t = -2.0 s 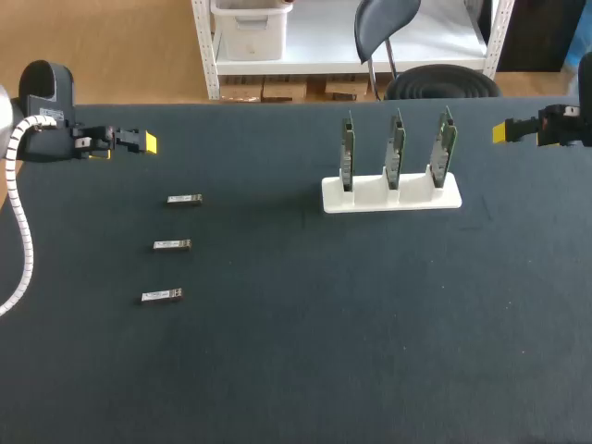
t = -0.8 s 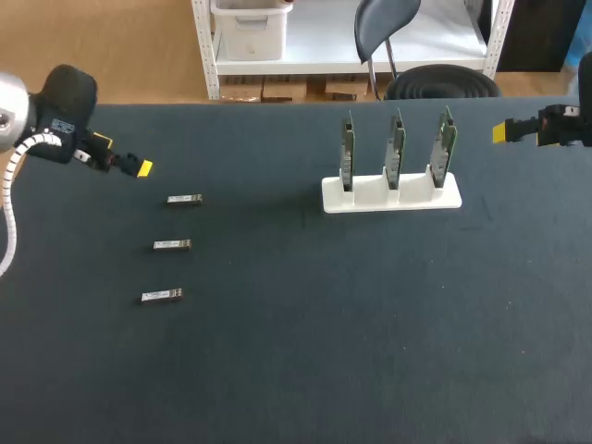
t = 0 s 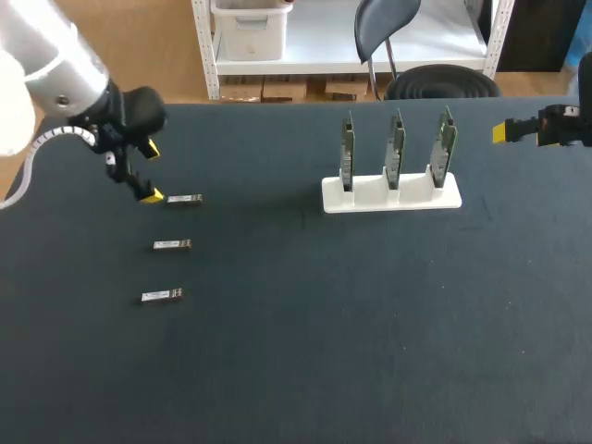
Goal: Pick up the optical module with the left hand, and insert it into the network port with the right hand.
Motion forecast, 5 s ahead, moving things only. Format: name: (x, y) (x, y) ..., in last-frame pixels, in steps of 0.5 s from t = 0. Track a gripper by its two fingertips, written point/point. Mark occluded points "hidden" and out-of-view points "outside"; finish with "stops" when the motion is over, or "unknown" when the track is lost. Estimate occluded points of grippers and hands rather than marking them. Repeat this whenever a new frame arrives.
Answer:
silver optical module with white label: (184, 200) (184, 200) (184, 200) (184, 200) (184, 200) (188, 186) (198, 136) (209, 70) (223, 9) (273, 26) (315, 45)
robot's left gripper: (154, 158)/(157, 198) (169, 175)/(165, 212) (170, 184)/(170, 220) (171, 188)/(171, 222) (172, 193)/(172, 211) (176, 196)/(177, 201) (173, 122)/(176, 125) (183, 37)/(187, 38) (218, 26)/(221, 28) (275, 48)/(276, 51) (321, 65)/(322, 69)

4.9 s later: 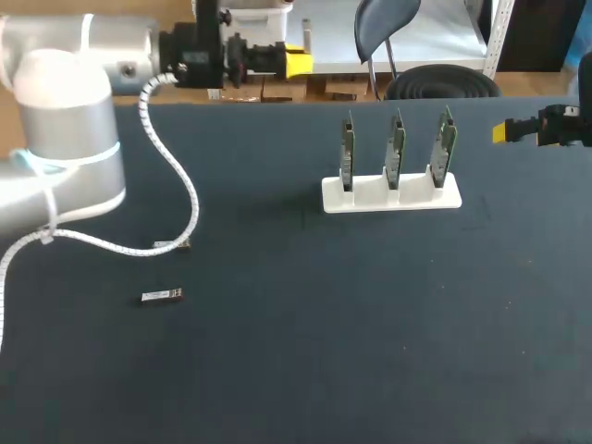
silver optical module with white label: (307, 40) (338, 58) (353, 67) (357, 79) (355, 83) (354, 88) stops
robot's left gripper: (313, 59)/(313, 63) (340, 74)/(341, 78) (354, 81)/(355, 86) (359, 95)/(360, 99) (355, 96)/(356, 101) (353, 102)/(354, 106) stops
robot's right gripper: (497, 138)/(538, 141) (497, 138)/(538, 141) (497, 138)/(538, 141) (497, 138)/(538, 141) (497, 138)/(538, 141) (497, 138)/(538, 141) (497, 138)/(538, 141) (494, 127)/(534, 120) (474, 92)/(506, 66) (429, 100)/(443, 63) (407, 104)/(403, 68)

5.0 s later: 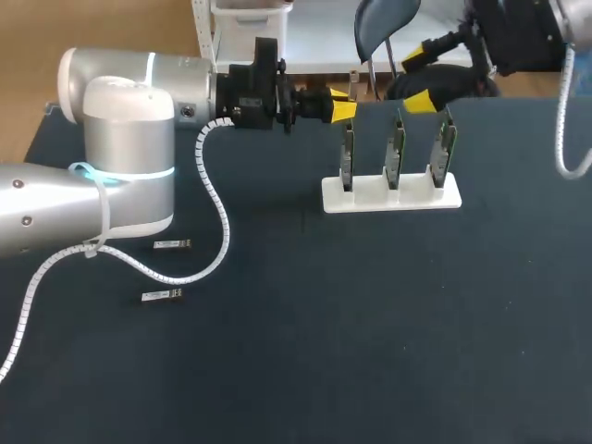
robot's left gripper: (352, 104)/(353, 108) (352, 104)/(353, 108) (352, 104)/(353, 108) (352, 104)/(353, 108) (352, 104)/(353, 108) (352, 104)/(353, 108) (352, 104)/(353, 108) (352, 103)/(354, 110) (349, 94)/(356, 123) (331, 105)/(339, 136) (332, 119)/(340, 150)
robot's right gripper: (407, 104)/(403, 68) (390, 99)/(379, 71) (370, 95)/(362, 67) (363, 94)/(353, 66) (357, 96)/(347, 68) (354, 95)/(347, 67) (355, 89)/(352, 75) (358, 88)/(357, 84) (360, 90)/(359, 86) stops

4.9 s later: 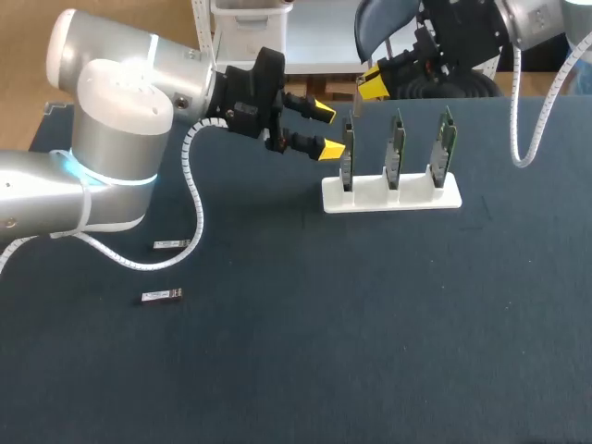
silver optical module with white label: (359, 96) (361, 96) (360, 96) (358, 97) (356, 98) (353, 105) (350, 111) stops
robot's right gripper: (362, 91)/(361, 87) (364, 90)/(363, 86) (363, 91)/(362, 86) (362, 91)/(362, 87) (360, 92)/(358, 87) (355, 99)/(354, 94) (350, 106)/(349, 101) stops

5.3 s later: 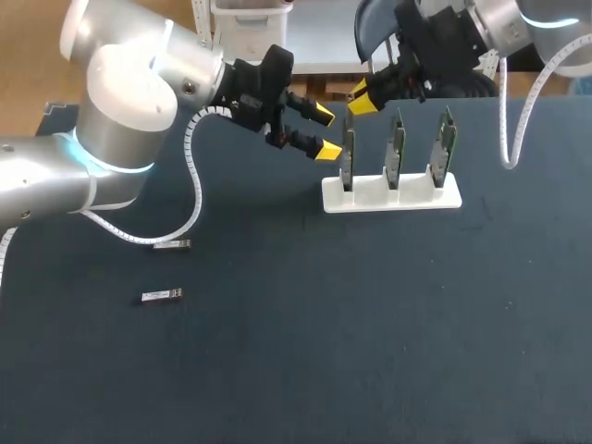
silver optical module with white label: (350, 114) (351, 117) (348, 134) stops
robot's right gripper: (352, 107)/(351, 102) (354, 111)/(353, 106) (354, 119)/(353, 100) (357, 118)/(354, 90) (351, 111)/(350, 106) (346, 113)/(346, 113) (346, 116)/(346, 116) (345, 116)/(345, 116) (355, 90)/(355, 90) (399, 92)/(399, 91) (422, 107)/(422, 107)

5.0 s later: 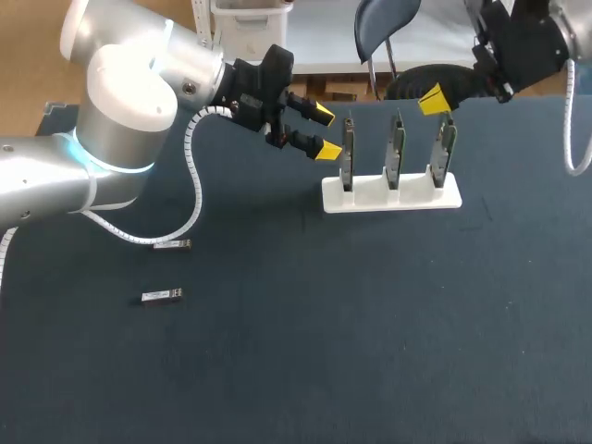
robot's left gripper: (332, 122)/(337, 152) (332, 122)/(337, 152) (332, 122)/(337, 152) (331, 122)/(337, 152) (332, 122)/(337, 152) (331, 120)/(336, 151) (300, 116)/(304, 152) (230, 127)/(237, 168) (182, 180)/(186, 227) (160, 215)/(158, 263) (156, 231)/(150, 276)
robot's right gripper: (422, 107)/(422, 107) (423, 113)/(423, 112) (419, 114)/(419, 114) (418, 114)/(418, 112) (422, 124)/(414, 102) stops

